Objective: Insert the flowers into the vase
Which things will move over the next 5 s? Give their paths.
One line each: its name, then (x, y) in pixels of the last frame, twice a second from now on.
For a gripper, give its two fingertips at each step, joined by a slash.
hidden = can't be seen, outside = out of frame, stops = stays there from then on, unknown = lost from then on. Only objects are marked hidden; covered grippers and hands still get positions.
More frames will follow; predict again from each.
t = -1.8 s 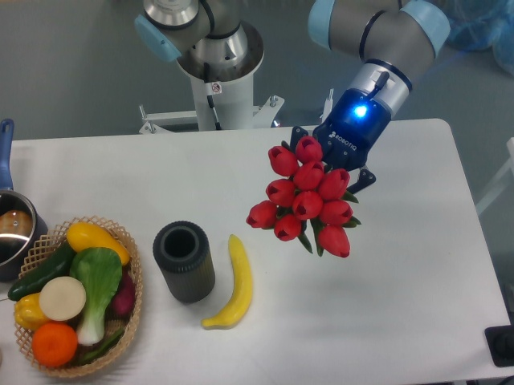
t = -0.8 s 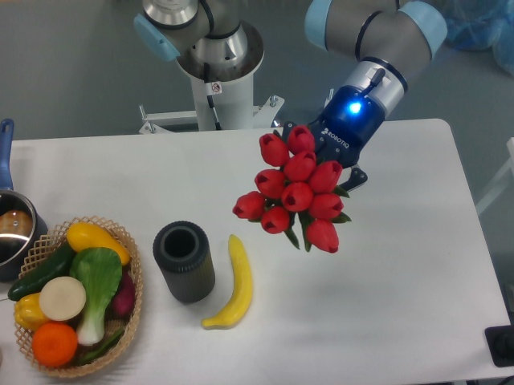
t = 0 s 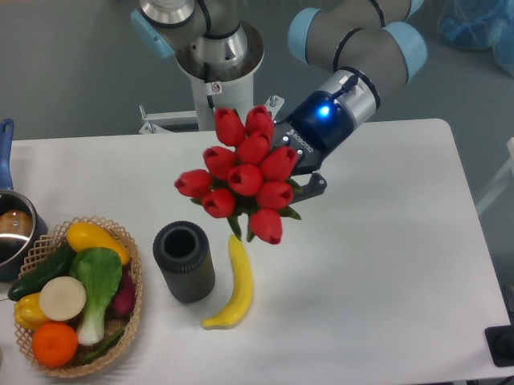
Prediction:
red tulip bouquet: (243, 176) (210, 161) (189, 174) (173, 182) (176, 172) (175, 171) (174, 178) (173, 186) (176, 195) (178, 201) (183, 209)
gripper: (244, 211)/(226, 194) (212, 201)/(196, 181) (179, 217)/(165, 197) (170, 225)/(158, 205) (168, 216)/(157, 197) (166, 216)/(154, 196) (165, 218)/(154, 199) (165, 224)/(154, 205) (166, 232)/(155, 213) (167, 232)/(156, 213) (172, 243)/(161, 224)

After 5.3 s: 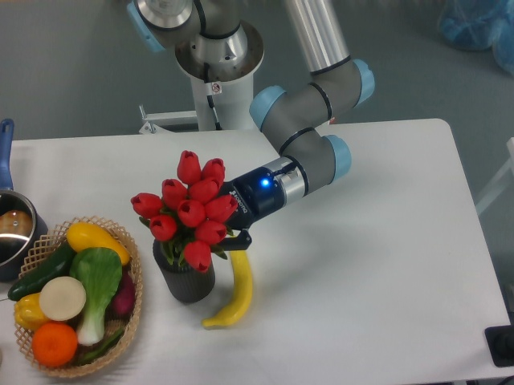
red tulip bouquet: (189, 215) (191, 218) (191, 221) (192, 224) (192, 227) (191, 230) (192, 233) (191, 235) (193, 226) stops
gripper: (180, 246)/(169, 228) (179, 246)/(168, 228) (181, 250)/(170, 233) (181, 252)/(170, 234) (182, 255)/(171, 238) (182, 257)/(171, 240) (183, 259)/(172, 241) (187, 262)/(171, 237) (192, 265)/(170, 232) (196, 266)/(170, 226) (201, 265)/(171, 222)

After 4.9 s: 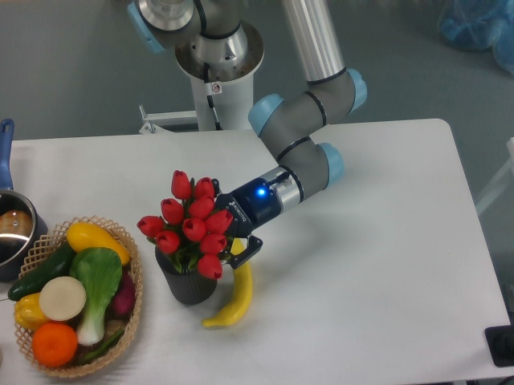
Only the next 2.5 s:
red tulip bouquet: (190, 227) (189, 229) (186, 240) stops
gripper: (201, 265)/(172, 222) (210, 260)/(182, 220) (255, 238)/(222, 204) (324, 218)/(282, 191) (355, 184)/(319, 160) (349, 149)/(325, 115)

